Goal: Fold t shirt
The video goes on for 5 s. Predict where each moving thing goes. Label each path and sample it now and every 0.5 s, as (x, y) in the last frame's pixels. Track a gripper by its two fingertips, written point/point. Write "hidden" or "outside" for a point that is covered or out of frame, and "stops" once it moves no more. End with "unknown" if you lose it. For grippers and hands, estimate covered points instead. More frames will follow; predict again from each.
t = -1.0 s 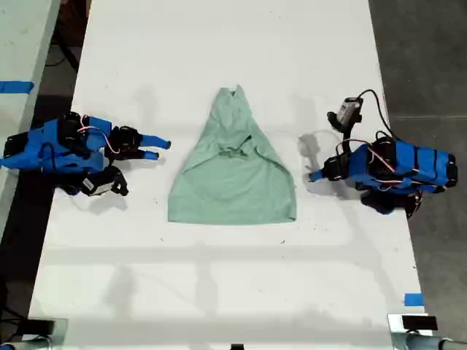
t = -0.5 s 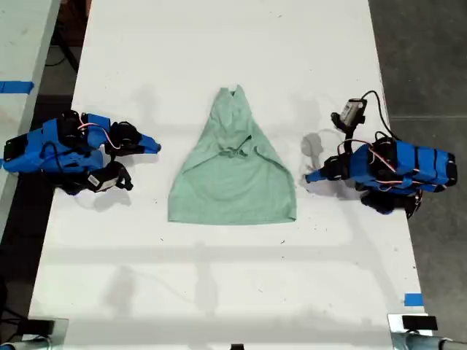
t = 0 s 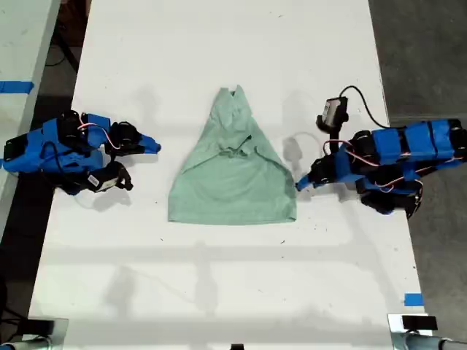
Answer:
robot's right gripper: (315, 185)/(304, 185) (304, 195)/(292, 196) (300, 199)/(290, 199) (302, 195)/(301, 195) (278, 192)/(277, 192) (245, 198)/(244, 198) (242, 198)/(228, 203) (287, 174)/(271, 176) (313, 186)/(309, 187) (313, 179)/(312, 179) (313, 179)/(312, 179)

